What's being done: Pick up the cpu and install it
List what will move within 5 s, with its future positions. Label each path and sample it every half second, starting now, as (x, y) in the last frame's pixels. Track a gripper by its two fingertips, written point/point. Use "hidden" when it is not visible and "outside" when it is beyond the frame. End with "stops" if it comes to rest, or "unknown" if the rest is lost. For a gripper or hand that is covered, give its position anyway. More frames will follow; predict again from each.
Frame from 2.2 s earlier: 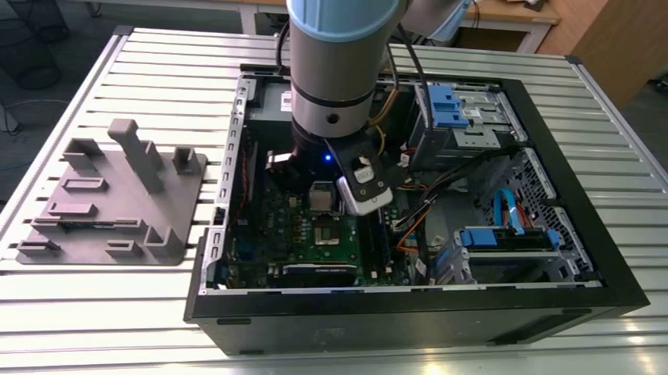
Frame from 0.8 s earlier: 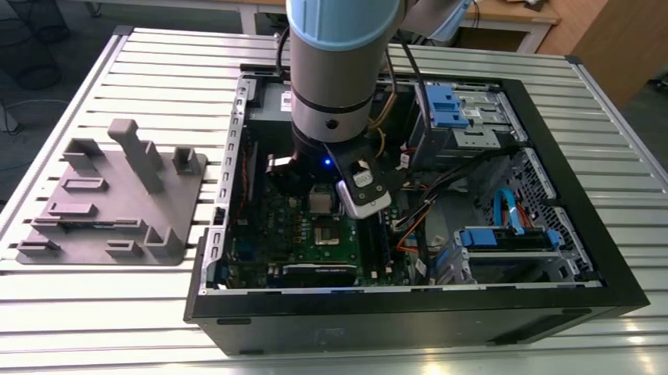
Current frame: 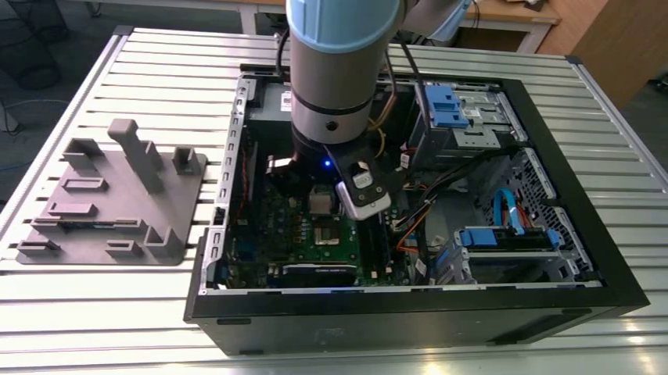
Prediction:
silver square CPU: (320, 204) (320, 206) (320, 208) (320, 209) (320, 211) (319, 214) (321, 219) (322, 224) (322, 226) stops
gripper: (338, 216)/(312, 216) (338, 220)/(312, 219) (338, 222)/(312, 222) (338, 222)/(312, 222) (338, 223)/(312, 222) (338, 226)/(312, 226) (338, 232)/(312, 232) (340, 236)/(314, 236) (341, 238)/(315, 238) stops

